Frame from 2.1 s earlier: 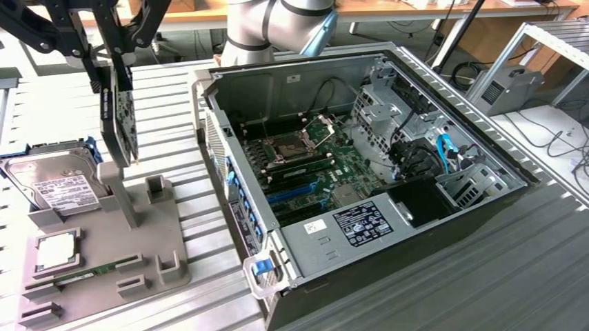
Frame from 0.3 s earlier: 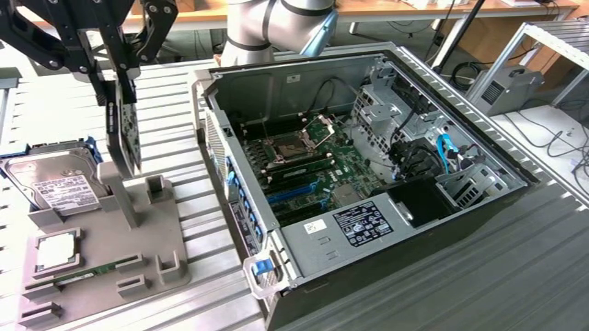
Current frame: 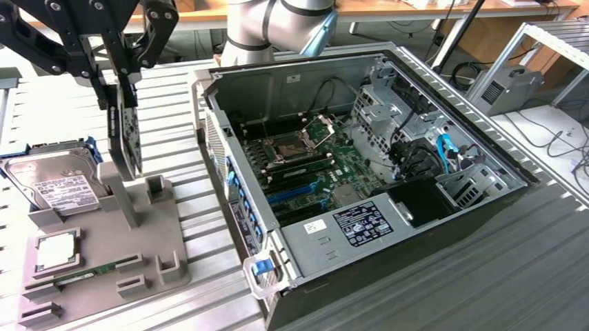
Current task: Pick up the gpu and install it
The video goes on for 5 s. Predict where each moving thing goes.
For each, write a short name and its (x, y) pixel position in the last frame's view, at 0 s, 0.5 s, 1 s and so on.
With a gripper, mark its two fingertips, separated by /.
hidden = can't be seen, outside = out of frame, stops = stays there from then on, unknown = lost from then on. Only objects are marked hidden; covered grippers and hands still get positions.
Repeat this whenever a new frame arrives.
black graphics card: (123, 127) (124, 129) (126, 131) (126, 132) (127, 132) (130, 133) (133, 134) (137, 134) (140, 134) (143, 134) (145, 134)
gripper: (205, 85)/(190, 85) (205, 88)/(191, 89) (205, 91)/(191, 91) (206, 93)/(192, 94) (206, 94)/(192, 94) (207, 94)/(193, 95) (210, 95)/(196, 95) (213, 95)/(199, 96) (216, 95)/(202, 96) stops

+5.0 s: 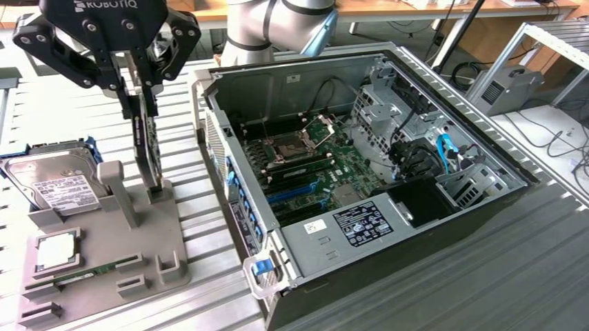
black graphics card: (145, 134) (148, 133) (152, 133) (160, 132) (174, 130) (184, 129) (194, 128) (203, 128) (213, 127) (217, 127) (219, 127)
gripper: (220, 96)/(206, 97) (222, 96)/(208, 97) (224, 97)/(210, 97) (228, 97)/(214, 98) (233, 97)/(219, 98) (252, 98)/(239, 99) (272, 99)/(259, 100) (274, 99)/(262, 100) (276, 99)/(264, 100) stops

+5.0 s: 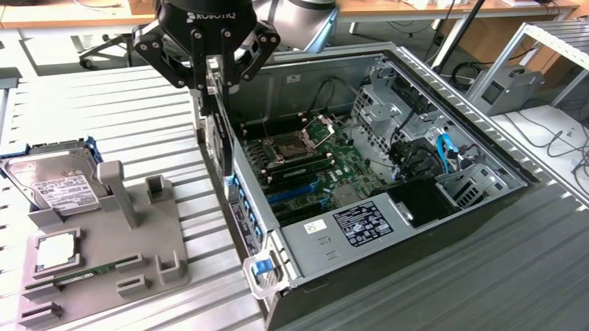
black graphics card: (219, 127) (222, 127) (226, 127) (228, 127) (231, 127) (234, 127) (237, 126) (240, 126) (243, 126) (246, 126) (250, 125)
gripper: (281, 99)/(268, 100) (283, 100)/(270, 100) (285, 100)/(273, 100) (287, 100)/(275, 101) (289, 100)/(277, 101) (291, 100)/(279, 101) (293, 100)/(281, 101) (295, 100)/(283, 101) (298, 101)/(286, 101) (300, 101)/(288, 101) (303, 101)/(291, 102)

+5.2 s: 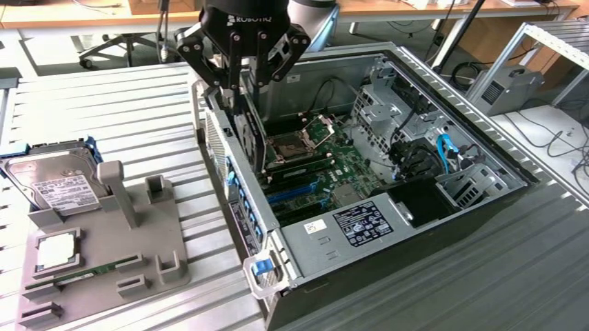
black graphics card: (251, 125) (254, 125) (257, 125) (260, 125) (263, 125) (267, 125) (272, 124) (277, 123) (281, 123) (284, 123) (289, 123)
gripper: (304, 101)/(292, 102) (308, 101)/(296, 102) (311, 101)/(299, 102) (314, 102)/(302, 102) (317, 102)/(305, 103) (320, 102)/(308, 103) (323, 102)/(311, 103) (326, 103)/(315, 103) (332, 103)/(321, 104) (335, 103)/(324, 104) (340, 103)/(329, 104)

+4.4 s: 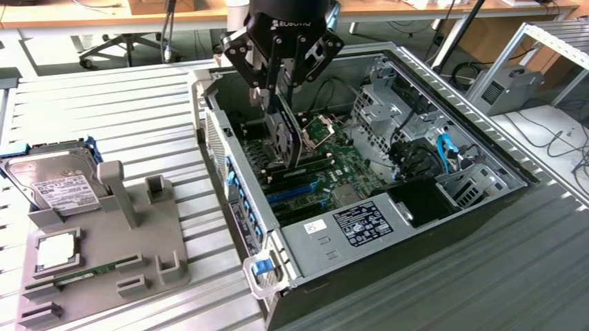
black graphics card: (283, 123) (288, 123) (293, 123) (297, 123) (301, 122) (306, 122) (311, 122) (316, 121) (320, 121) stops
gripper: (335, 103)/(324, 104) (339, 103)/(328, 104) (343, 104)/(332, 104) (346, 104)/(335, 104) (350, 104)/(339, 105) (354, 104)/(344, 105) (359, 104)/(348, 105) (364, 104)/(354, 105) (368, 104)/(358, 105) (370, 105)/(360, 105) (372, 106)/(362, 107)

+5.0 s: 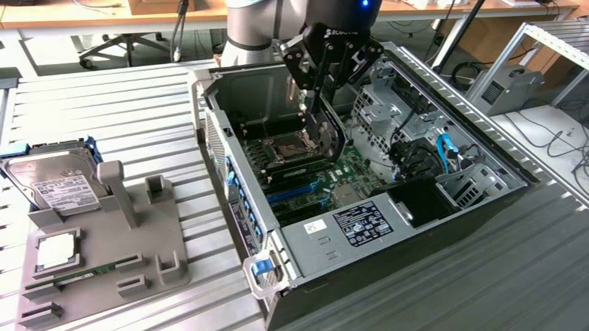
black graphics card: (324, 122) (326, 122) (329, 122) (334, 120) (340, 119) (345, 118) (351, 117) (355, 115) stops
gripper: (372, 106)/(362, 107) (373, 107)/(363, 108) (376, 108)/(366, 108) (381, 107)/(371, 108) (386, 107)/(377, 107) (393, 106)/(384, 107) (398, 105)/(389, 106) (403, 105)/(394, 106) stops

